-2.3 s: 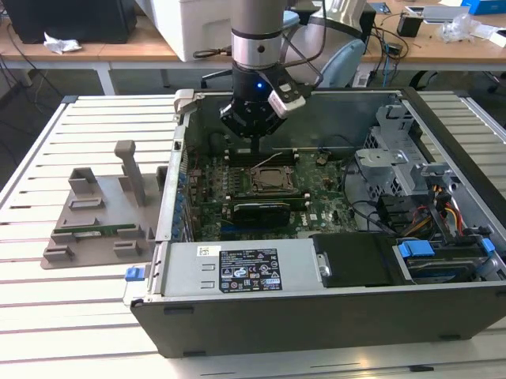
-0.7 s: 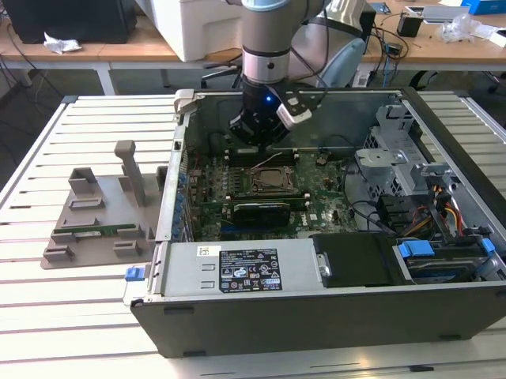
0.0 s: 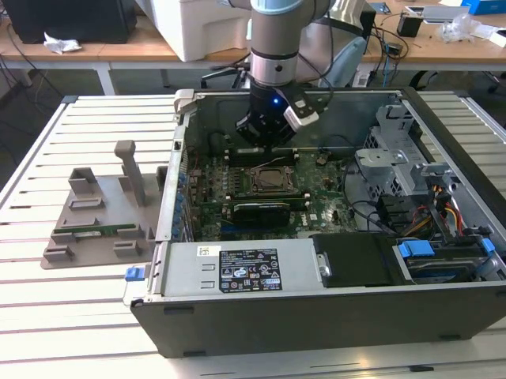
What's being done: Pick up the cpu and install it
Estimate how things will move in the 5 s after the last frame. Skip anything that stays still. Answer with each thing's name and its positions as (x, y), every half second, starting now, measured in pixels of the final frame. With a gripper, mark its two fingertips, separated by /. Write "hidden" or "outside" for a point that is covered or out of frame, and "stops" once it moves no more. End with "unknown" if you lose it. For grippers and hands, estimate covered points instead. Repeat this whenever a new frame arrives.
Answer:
gripper: (264, 159)/(264, 160) (267, 161)/(267, 161) (271, 163)/(271, 163) (274, 164)/(273, 164) (275, 165)/(274, 165) (275, 160)/(275, 160) (276, 163)/(276, 163) (277, 172)/(277, 172) (279, 165)/(278, 165) (279, 158)/(279, 158) (279, 158)/(279, 158)

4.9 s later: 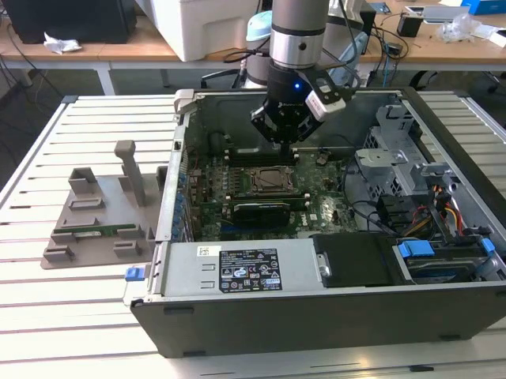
gripper: (279, 158)/(279, 158) (279, 159)/(279, 159) (278, 165)/(278, 165) (274, 176)/(273, 176) (260, 182)/(260, 182) (253, 189)/(253, 189) (249, 192)/(249, 192) (248, 191)/(247, 191) stops

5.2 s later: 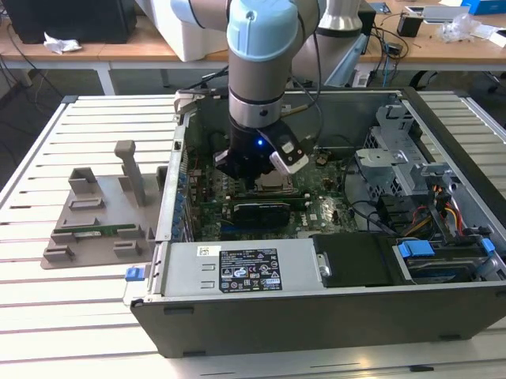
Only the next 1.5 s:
gripper: (246, 185)/(246, 185) (254, 182)/(253, 182) (270, 182)/(269, 182) (273, 177)/(273, 177)

